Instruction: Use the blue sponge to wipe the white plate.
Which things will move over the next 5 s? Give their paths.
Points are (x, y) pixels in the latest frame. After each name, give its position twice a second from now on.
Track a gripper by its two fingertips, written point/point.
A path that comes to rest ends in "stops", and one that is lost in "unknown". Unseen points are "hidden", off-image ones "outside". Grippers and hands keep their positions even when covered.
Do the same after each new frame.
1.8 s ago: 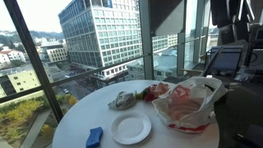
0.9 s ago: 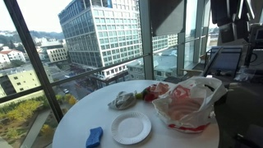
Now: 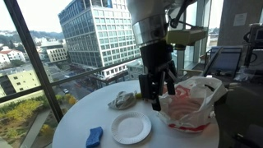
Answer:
blue sponge: (95, 137) (95, 137) (95, 137) (95, 137) (95, 137) (95, 137) (95, 137) (94, 137) (93, 139) (99, 126) (108, 117)
gripper: (171, 94)/(158, 108) (135, 110)/(115, 125) (128, 111)/(107, 127) (110, 132)/(84, 145) (96, 129)/(73, 136) (98, 129)/(79, 135) (102, 130)/(85, 136) (102, 134)/(85, 139) (98, 137)/(87, 140) (94, 127)/(90, 128) (110, 113)/(108, 114)

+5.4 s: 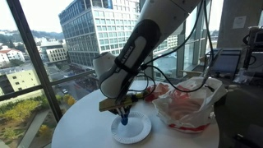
blue sponge: (125, 118) (127, 125) (124, 132) (126, 129) (136, 120) (129, 129) (124, 133) (135, 124) (139, 122) (133, 126) (127, 131)
gripper: (126, 117)/(124, 117) (131, 125)/(129, 126) (122, 131)/(120, 132) (123, 129)/(122, 130) (140, 116)/(138, 116) (129, 125)/(127, 125) (118, 135)/(116, 135) (139, 119)/(137, 119) (139, 120)/(137, 121) (125, 132)/(123, 133) (128, 128)/(119, 132)

